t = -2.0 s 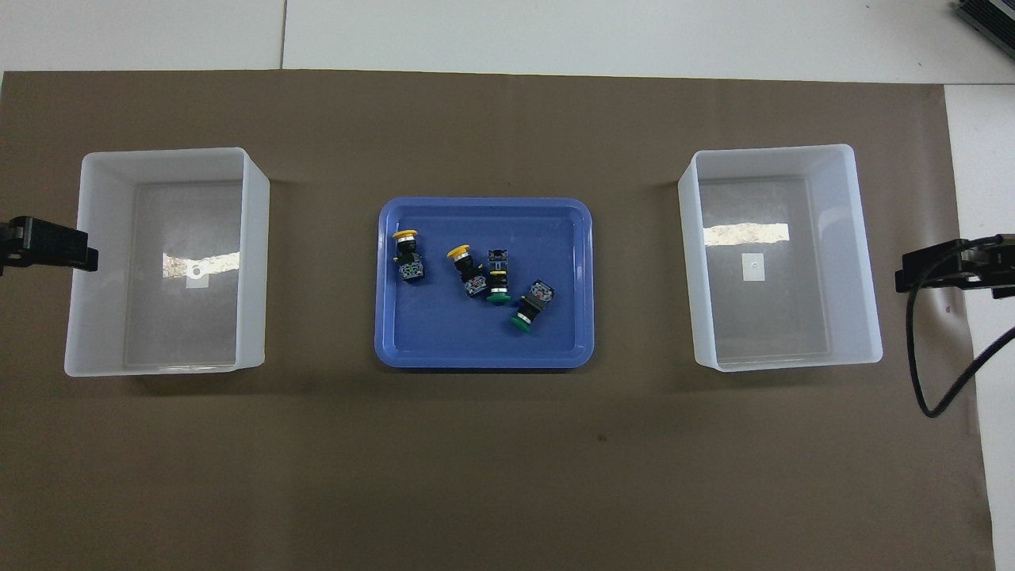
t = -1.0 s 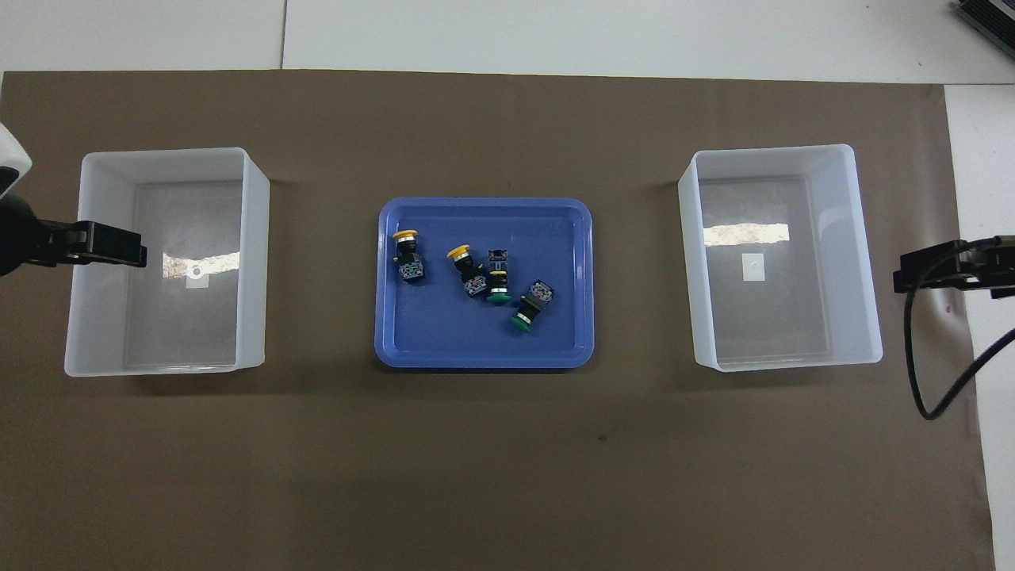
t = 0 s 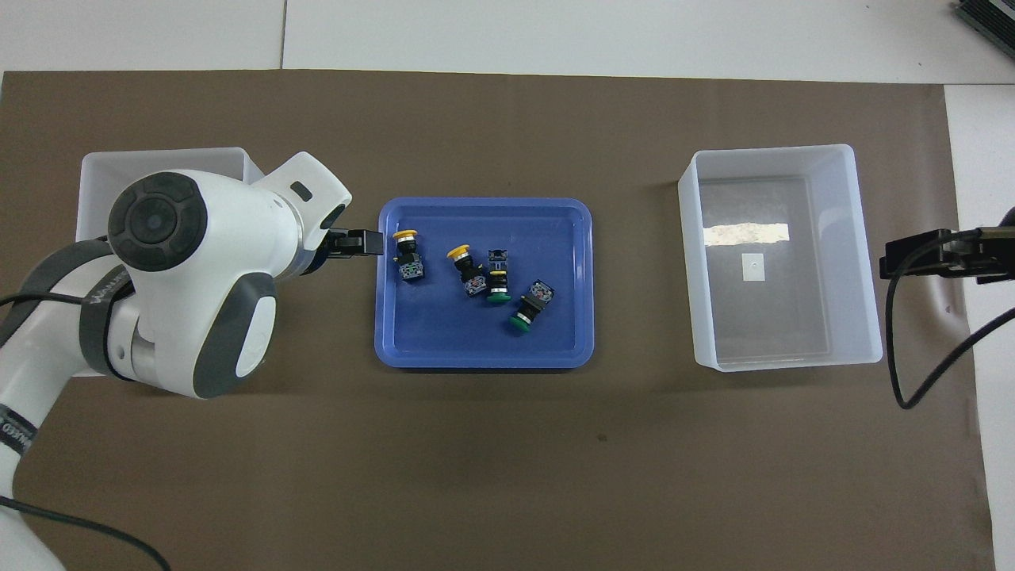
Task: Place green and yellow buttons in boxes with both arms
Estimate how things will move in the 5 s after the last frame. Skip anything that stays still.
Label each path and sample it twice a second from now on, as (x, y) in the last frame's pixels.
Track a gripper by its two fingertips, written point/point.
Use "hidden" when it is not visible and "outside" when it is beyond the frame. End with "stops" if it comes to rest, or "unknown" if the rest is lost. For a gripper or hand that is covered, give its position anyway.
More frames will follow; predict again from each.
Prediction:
yellow push button: (408, 255) (408, 255) (408, 255) (408, 255) (405, 253) (371, 241) (227, 218) (160, 223) (187, 225) (193, 225) hidden
robot's left gripper: (369, 242)/(305, 244) (419, 239)/(361, 242) (443, 237)/(389, 240) (450, 240)/(397, 245) (442, 245)/(406, 248) (390, 226)/(370, 229) (226, 197)/(203, 201) (174, 215)/(152, 216) (209, 217)/(164, 219) (203, 205)/(140, 206) (316, 214)/(255, 214)
robot's right gripper: (977, 272)/(887, 267) (967, 282)/(877, 279) (962, 285)/(873, 283) (944, 285)/(856, 284) (941, 288)/(853, 287) (898, 285)/(811, 280) (720, 266)/(648, 253) (589, 287)/(533, 267) (563, 314)/(515, 285) (559, 324)/(522, 301) (556, 304)/(535, 290)

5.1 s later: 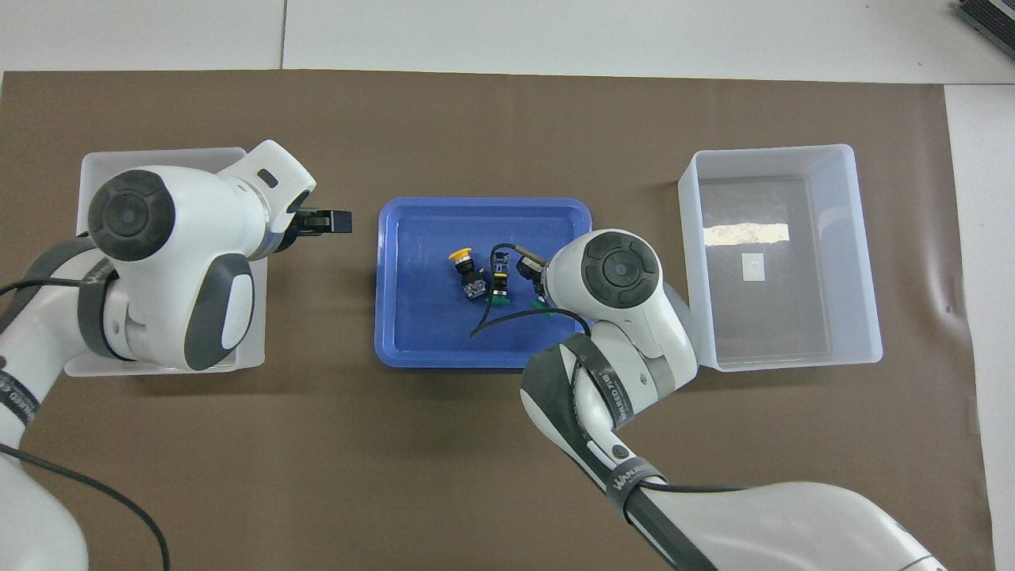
yellow push button: (468, 271) (468, 271) (464, 272) (448, 272) (339, 243) (214, 227) (194, 237) (210, 256) (225, 260) stops
green push button: (547, 287) (691, 239) (775, 228) (783, 237) (779, 247) hidden (779, 247) (779, 247) (779, 247) (779, 247) hidden
green push button: (498, 278) (498, 278) (498, 278) (498, 278) (498, 278) (498, 278) (498, 278) (498, 278) (510, 267) (594, 227) (723, 212)
robot's left gripper: (342, 220)/(281, 221) (448, 244)/(393, 253) (477, 252)/(424, 259) (461, 257)/(437, 260) (342, 221)/(314, 226) (219, 205)/(190, 203) (194, 217)/(167, 212) (219, 239)/(178, 231) (204, 233)/(141, 221) (137, 242)/(61, 243) (80, 233)/outside
robot's right gripper: (563, 295)/(541, 280) (705, 232)/(677, 224) (805, 229)/(778, 229) (788, 236)/(763, 236) (806, 230)/(751, 230) (715, 226)/(654, 217) (576, 271)/(518, 262) (531, 293)/(479, 288) (512, 289)/(492, 288) (601, 232)/(579, 230) (760, 220)/(738, 223)

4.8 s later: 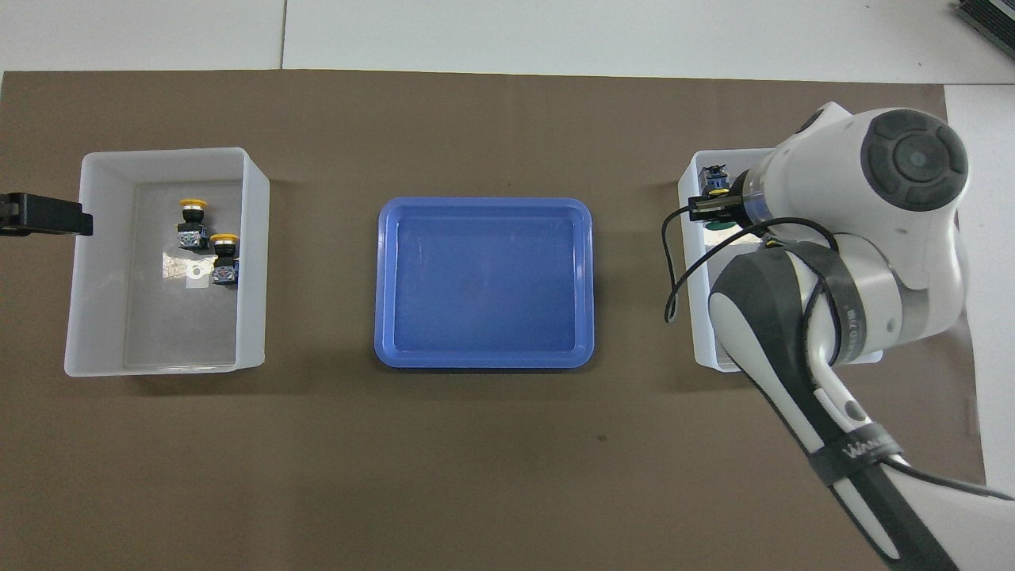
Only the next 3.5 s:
green push button: (715, 198) (739, 242) (749, 270) stops
robot's left gripper: (81, 223)/outside (86, 241)/outside (96, 244)/(10, 247) stops
robot's right gripper: (725, 211)/(703, 213) (771, 260)/(750, 263) (783, 267)/(736, 272) (839, 225)/(770, 227) (930, 244)/(845, 244) (951, 276)/(859, 271) (958, 270)/(866, 266) (973, 274)/(882, 278)

